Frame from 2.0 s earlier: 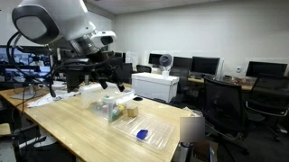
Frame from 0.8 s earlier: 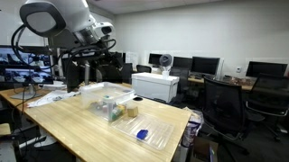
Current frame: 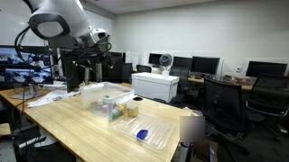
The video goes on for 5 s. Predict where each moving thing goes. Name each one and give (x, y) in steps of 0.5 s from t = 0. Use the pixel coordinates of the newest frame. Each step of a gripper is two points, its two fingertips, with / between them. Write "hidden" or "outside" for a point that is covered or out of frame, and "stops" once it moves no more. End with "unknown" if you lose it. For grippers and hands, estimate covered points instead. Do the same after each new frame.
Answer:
gripper: (111, 72)/(96, 73) (113, 72)/(99, 73) (113, 80)/(100, 80) (115, 88)/(102, 88) (115, 95)/(102, 95) (115, 100)/(102, 100) (116, 103)/(106, 104) (116, 103)/(108, 104) (117, 82)/(110, 83) (119, 75)/(106, 77) (116, 85)/(104, 86)

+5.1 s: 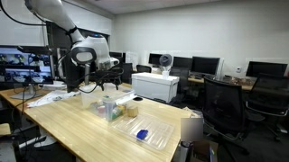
large blue cube: (108, 107) (108, 107) (108, 107) (108, 107) (108, 107) (108, 107) (110, 107) (113, 104) (119, 90) (127, 78) (141, 89)
gripper: (117, 89)/(104, 90) (117, 98)/(104, 98) (117, 99)/(104, 99) (115, 108)/(102, 108) (117, 102)/(106, 102) (116, 104)/(103, 105) (115, 105)/(106, 106) (118, 101)/(111, 101) (122, 86)/(115, 86) (132, 74)/(125, 74) (148, 82)/(141, 81)

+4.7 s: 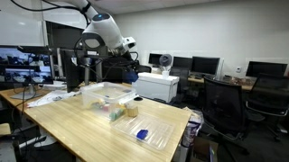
large blue cube: (131, 76) (146, 95) (164, 120) (169, 128) stops
gripper: (137, 74)/(130, 73) (153, 91)/(146, 89) (156, 105)/(148, 101) (156, 101)/(146, 96) (150, 79)/(140, 76) (130, 89)/(119, 87) (115, 104)/(102, 102) (116, 109)/(102, 108) (115, 109)/(102, 108) (117, 107)/(104, 108) (116, 109)/(106, 110)

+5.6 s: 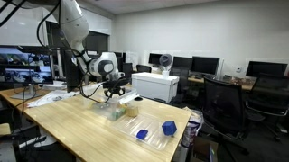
small red block: (112, 103) (115, 91) (122, 80) (140, 81) (147, 102) (142, 111) (143, 116) (144, 118) stops
small rounded yellow block: (117, 104) (119, 92) (126, 81) (144, 82) (150, 105) (145, 114) (148, 122) (149, 126) stops
gripper: (120, 102)/(113, 103) (121, 92)/(113, 94) (129, 81)/(122, 82) (148, 83)/(140, 82) (154, 107)/(147, 104) (148, 117)/(142, 113) (148, 120)/(141, 115) (150, 116)/(140, 109) (154, 93)/(144, 89) (141, 84)/(131, 81) (124, 90)/(113, 88)

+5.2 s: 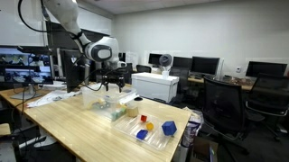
long yellow toy brick: (93, 105) (93, 105) (93, 105) (95, 104) (100, 99) (110, 86) (125, 74) (147, 85) (153, 114) (154, 119) (157, 121)
gripper: (120, 92)/(108, 91) (114, 96)/(100, 97) (108, 94)/(95, 95) (105, 104)/(93, 106) (107, 101)/(101, 102) (113, 88)/(107, 89) (129, 74)/(123, 74) (157, 90)/(151, 88) (154, 118)/(149, 115) (152, 114)/(144, 110) (154, 111)/(143, 107)

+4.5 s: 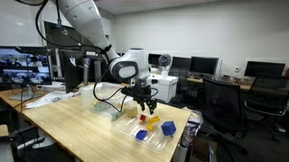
gripper: (152, 114)/(144, 110) (155, 111)/(143, 106) (153, 88)/(142, 86) (137, 84)/(126, 83) (124, 88)/(112, 88) (116, 99)/(103, 99) (122, 99)/(110, 102) (119, 101)/(108, 104) (118, 102)/(111, 103) (118, 99)/(114, 100) (118, 87)/(115, 89)

